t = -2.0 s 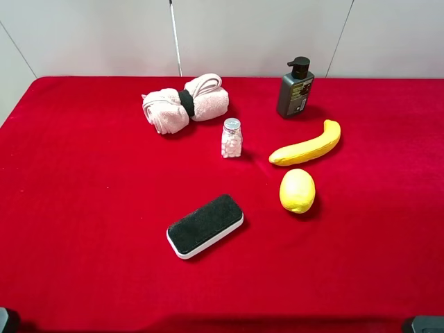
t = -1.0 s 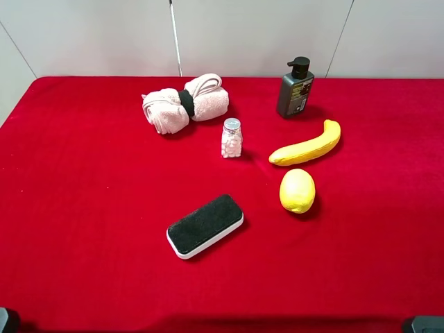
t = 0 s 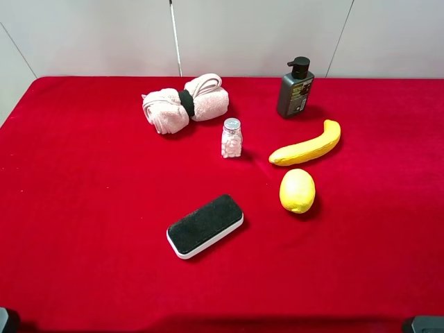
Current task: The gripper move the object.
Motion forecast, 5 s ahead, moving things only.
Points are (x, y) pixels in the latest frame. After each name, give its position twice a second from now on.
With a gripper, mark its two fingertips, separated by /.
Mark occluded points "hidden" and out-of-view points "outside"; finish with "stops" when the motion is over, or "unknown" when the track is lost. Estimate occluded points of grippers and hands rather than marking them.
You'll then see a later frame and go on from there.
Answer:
black robot gripper: outside outside outside outside outside (421, 82)/(416, 73) (390, 68)/(384, 60) (362, 60)/(357, 54) (333, 51)/(329, 47) (306, 60)/(303, 54) (295, 78)/(293, 68)

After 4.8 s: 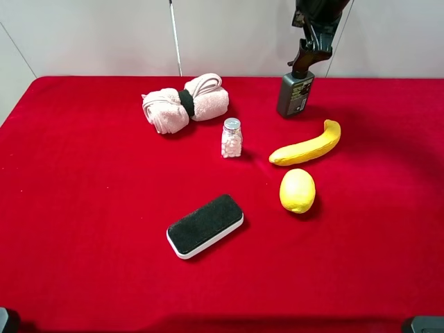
dark pump bottle: (296, 89) (296, 89) (296, 89) (296, 89) (296, 89) (296, 89) (296, 89) (297, 88) (298, 87) (299, 85) (303, 73)
black robot gripper: (296, 71)/(293, 63) (293, 86)/(292, 75) (294, 91)/(292, 79) (294, 96)/(293, 84) (295, 101)/(293, 88) (294, 107)/(292, 92) (294, 107)/(293, 95) (294, 102)/(294, 95) (293, 100)/(294, 94) (294, 97)/(295, 92) (299, 84)/(299, 79)

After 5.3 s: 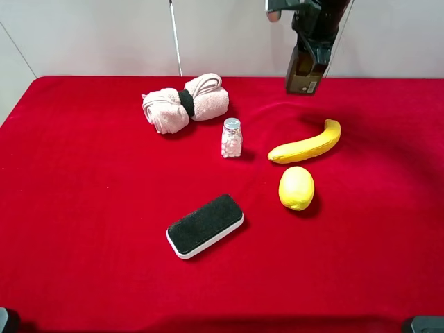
dark pump bottle: (306, 66) (281, 40) (235, 24) (189, 40) (146, 70) (124, 101) (129, 123) (141, 137) (148, 149) (152, 156) (153, 154)
black robot gripper: (302, 75)/(302, 71) (275, 47)/(277, 44) (231, 29)/(233, 27) (184, 46)/(188, 43) (137, 78)/(145, 72) (112, 110)/(123, 101) (117, 134)/(128, 122) (131, 151)/(140, 137) (138, 163)/(147, 148) (142, 170)/(150, 154) (143, 169)/(151, 154)

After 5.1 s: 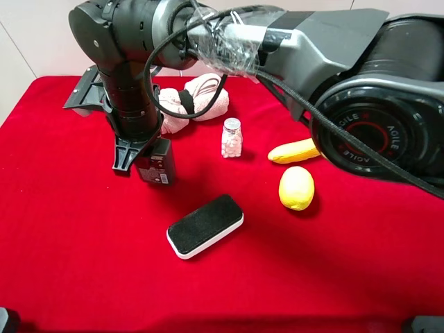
black robot gripper: (143, 169)/(151, 153) (141, 173)/(149, 157) (141, 173)/(149, 157) (141, 173)/(149, 158) (140, 175)/(150, 157) (139, 180)/(152, 153) (137, 184)/(153, 147) (130, 161)/(146, 127) (123, 134)/(139, 106) (158, 140)/(170, 109) (226, 174)/(227, 131)

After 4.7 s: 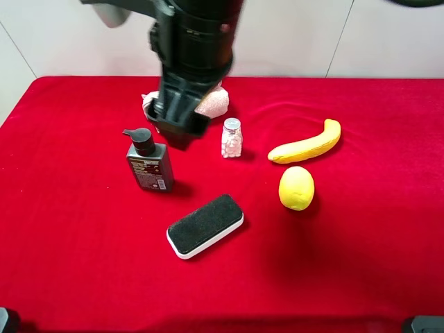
black robot gripper: (178, 148)/(187, 114) (253, 189)/(249, 140) (326, 239)/(306, 171) (352, 294)/(346, 209) (363, 325)/(370, 232) (385, 317)/(395, 218) (416, 327)/(416, 238) outside outside outside outside

